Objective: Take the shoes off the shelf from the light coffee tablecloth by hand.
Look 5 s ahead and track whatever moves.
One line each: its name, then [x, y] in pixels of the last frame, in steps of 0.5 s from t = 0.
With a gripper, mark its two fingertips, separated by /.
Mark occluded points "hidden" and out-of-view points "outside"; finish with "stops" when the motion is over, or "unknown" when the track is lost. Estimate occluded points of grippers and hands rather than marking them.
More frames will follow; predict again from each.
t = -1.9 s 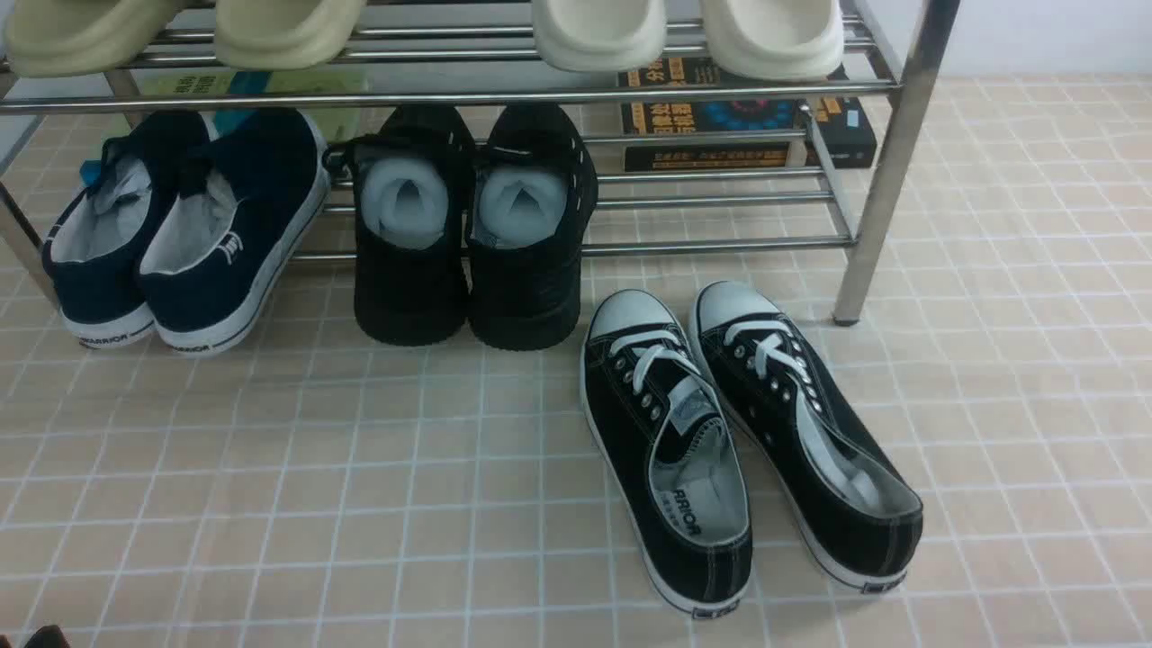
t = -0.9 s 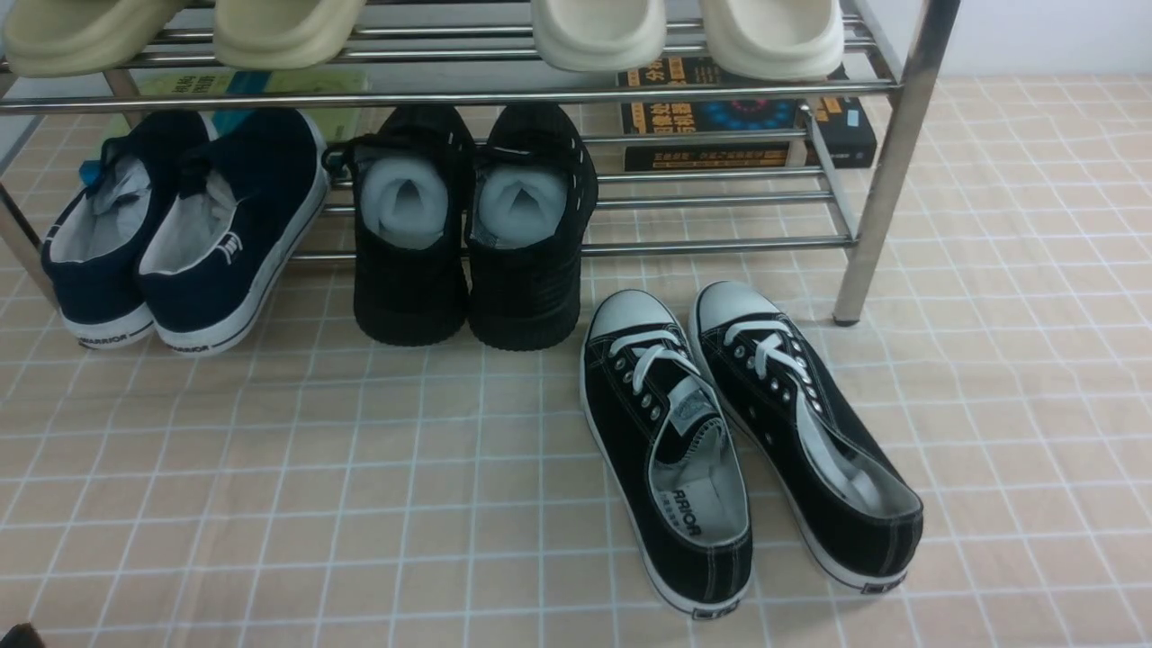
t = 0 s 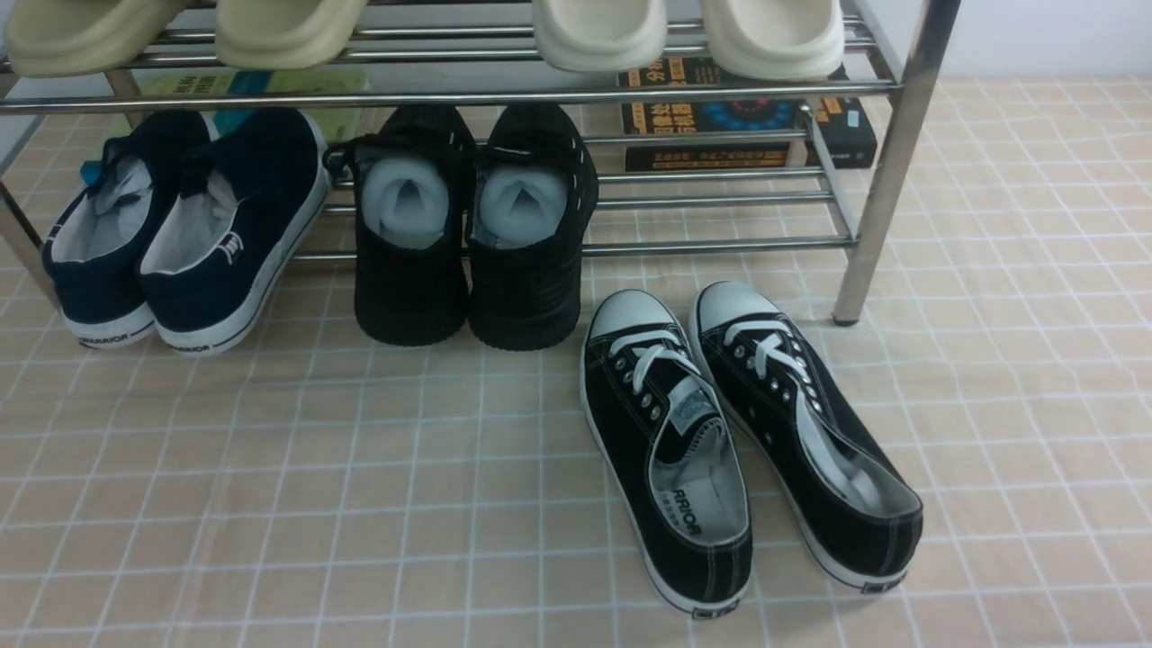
navy slip-on shoe: [122, 229] [122, 229] [122, 229] [122, 229] [125, 227] [104, 215] [68, 245] [32, 308] [49, 450] [65, 499] [68, 501]
navy slip-on shoe: [234, 230] [234, 230] [234, 230] [234, 230] [237, 229] [248, 232] [256, 235] stops
robot's left gripper: outside outside outside outside/[50, 231] [54, 287]/[89, 260] [33, 242]/[39, 238] outside outside outside outside outside

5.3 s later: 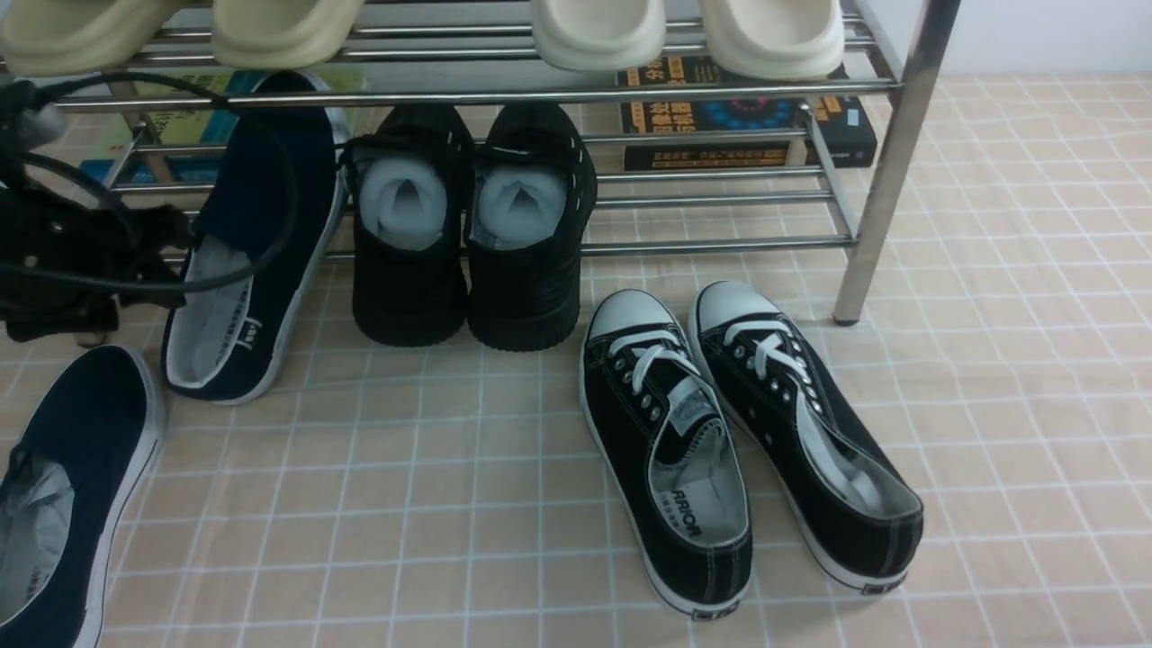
navy slip-on shoe: [257, 238] [255, 259] [243, 299] [200, 404] [212, 461] [212, 490] stops
robot's left gripper: [112, 317]/[174, 295] [167, 304]/[219, 296] [185, 352]/[189, 351] [137, 497]/[141, 495] [149, 514]/[156, 511] [84, 461]/[143, 444] outside outside [17, 628]/[21, 628] outside outside

